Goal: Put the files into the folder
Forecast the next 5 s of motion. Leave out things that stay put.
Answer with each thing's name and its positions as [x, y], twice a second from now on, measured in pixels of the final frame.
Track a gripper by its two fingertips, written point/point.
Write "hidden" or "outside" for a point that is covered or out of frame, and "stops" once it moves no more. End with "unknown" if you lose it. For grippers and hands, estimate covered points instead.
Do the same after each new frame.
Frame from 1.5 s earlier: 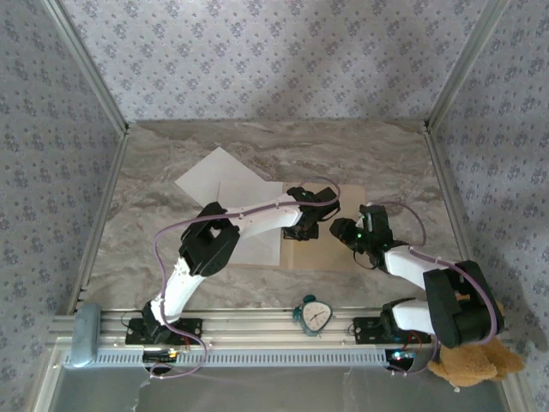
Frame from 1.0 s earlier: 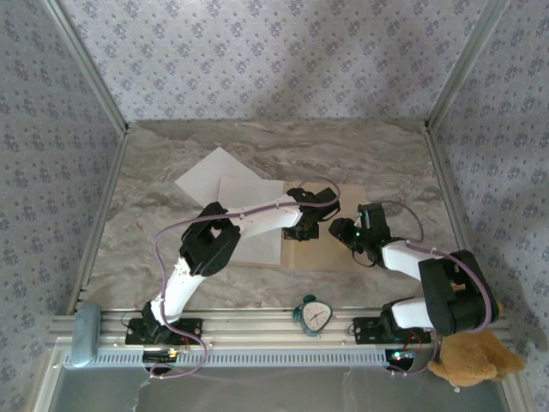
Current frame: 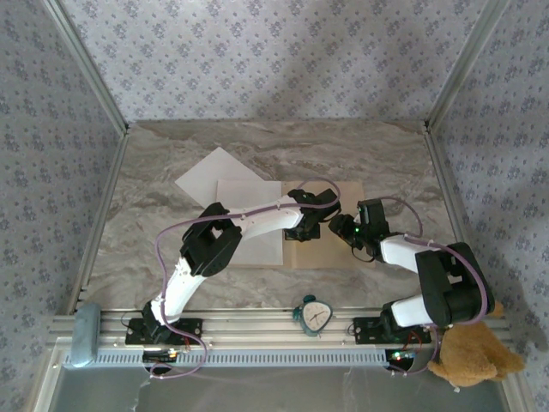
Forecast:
white paper sheet: [226, 188] [226, 188] [226, 188] [226, 188] [226, 188] [226, 188] [226, 188] [226, 188] [211, 191] [190, 198] [190, 198]
robot's left gripper: [299, 236]/[301, 236] [300, 234]/[302, 234] [297, 226]/[302, 226] [288, 224]/[297, 224] [281, 225]/[291, 225] [241, 208]/[259, 205] [211, 202]/[228, 192] [210, 205]/[226, 196] [196, 213]/[212, 205] [169, 211]/[188, 204] [199, 218]/[213, 209]

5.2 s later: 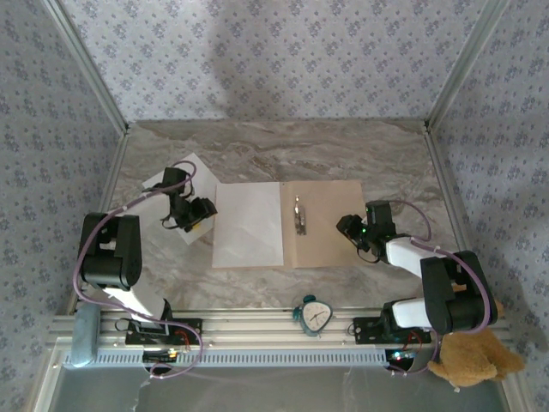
white paper sheet: [190, 198] [178, 207] [173, 211] [173, 211] [173, 212] [172, 213] [172, 213] [172, 213] [172, 213] [173, 213] [176, 211]
robot's left gripper: [200, 224]/[213, 214] [174, 240]/[191, 233] [163, 232]/[182, 227] [191, 216]/[207, 208] [191, 227]/[206, 218] [182, 232]/[197, 222] [138, 228]/[162, 209] [138, 227]/[161, 210] [140, 227]/[163, 209] [144, 226]/[166, 209] [149, 227]/[171, 210]
robot's right gripper: [339, 225]/[347, 232] [339, 224]/[346, 231] [324, 211]/[333, 217] [249, 184]/[260, 187] [221, 195]/[230, 197] [210, 204]/[219, 205] [195, 212]/[204, 212] [191, 216]/[201, 217] [191, 221]/[201, 221] stops

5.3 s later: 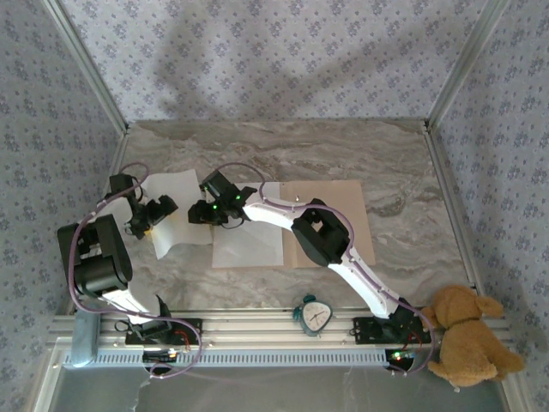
white paper sheet: [178, 210] [178, 209] [179, 208] [180, 202] [181, 196] [188, 186] [221, 161] [266, 140] [292, 156] [300, 165] [297, 167]
robot's left gripper: [152, 228]/[173, 211] [159, 228]/[176, 210] [165, 226]/[177, 212] [168, 222]/[175, 212] [172, 216]/[177, 209] [182, 198]/[185, 191] [215, 169]/[219, 163] [264, 153]/[269, 148] [283, 162]/[288, 157] [281, 174]/[286, 169] [277, 174]/[282, 169]
robot's right gripper: [191, 220]/[201, 221] [191, 220]/[201, 221] [191, 220]/[201, 221] [195, 218]/[204, 220] [209, 177]/[217, 179] [259, 169]/[264, 177] [288, 174]/[290, 187] [310, 172]/[305, 187] [317, 162]/[307, 176] [316, 165]/[308, 175] [314, 168]/[308, 176]

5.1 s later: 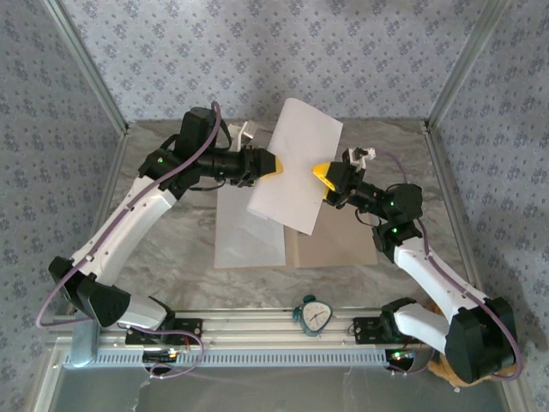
white paper sheet: [297, 167] [299, 168] [305, 177] [312, 189] [323, 199] [337, 207] [333, 204] [310, 202] [301, 220] [305, 227] [308, 233]
tan folder with metal clip: [293, 224] [293, 224] [293, 224] [293, 224] [293, 224] [293, 224] [287, 227] [269, 230] stops
robot's left gripper: [277, 174]/[282, 170] [278, 177]/[284, 173] [275, 179]/[285, 170] [263, 186]/[278, 175] [258, 223]/[275, 213] [249, 243]/[266, 235] [234, 251]/[251, 242] [215, 253]/[232, 242] [213, 255]/[230, 245] stops
robot's right gripper: [314, 168]/[308, 176] [312, 171]/[308, 176] [310, 180]/[309, 181] [316, 195]/[316, 195] [341, 202]/[341, 202] [345, 210]/[345, 210] [334, 201]/[335, 202] [304, 195]/[304, 195] [319, 228]/[319, 228] [323, 231]/[323, 231] [328, 238]/[328, 238]

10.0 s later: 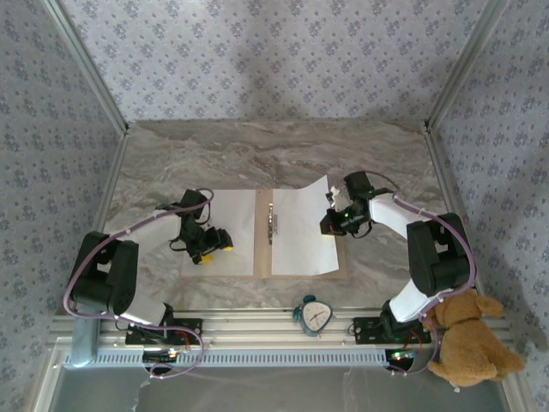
robot's left gripper: [211, 259]/[229, 249] [211, 259]/[229, 249] [211, 259]/[229, 249] [211, 259]/[229, 249] [211, 259]/[229, 249] [211, 259]/[229, 249] [210, 252]/[231, 241] [229, 226]/[250, 219] [253, 193]/[272, 190] [265, 196]/[283, 194] [276, 202]/[291, 200]
robot's right gripper: [321, 232]/[321, 232] [321, 232]/[321, 232] [320, 232]/[325, 232] [321, 233]/[331, 234] [323, 233]/[339, 235] [329, 227]/[349, 229] [319, 224]/[338, 228] [308, 237]/[326, 241] [300, 243]/[318, 244] [302, 245]/[321, 244] [306, 243]/[325, 243]

